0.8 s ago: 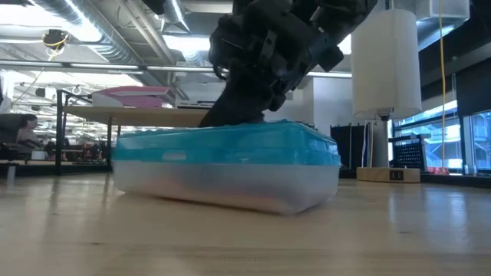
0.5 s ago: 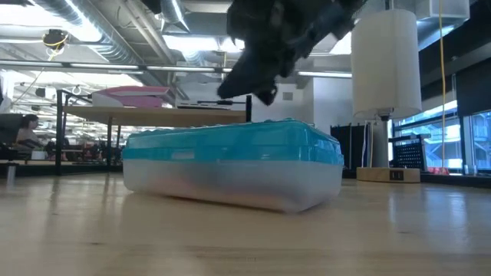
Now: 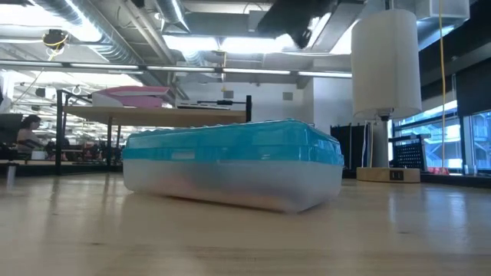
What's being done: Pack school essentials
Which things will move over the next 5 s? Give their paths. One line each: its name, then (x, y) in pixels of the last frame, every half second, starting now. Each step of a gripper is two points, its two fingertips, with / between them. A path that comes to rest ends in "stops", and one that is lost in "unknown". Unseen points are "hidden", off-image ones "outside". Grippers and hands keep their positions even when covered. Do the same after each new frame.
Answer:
robot's left gripper: (141, 10)/(140, 8) outside outside outside (105, 4)/(105, 4) (113, 23)/(113, 23) (113, 40)/(113, 40) (113, 49)/(113, 49) stops
robot's right gripper: (256, 34)/(256, 35) outside outside outside (371, 1)/(371, 1) (389, 22)/(389, 22) (385, 57)/(385, 57) (385, 63)/(383, 65) stops

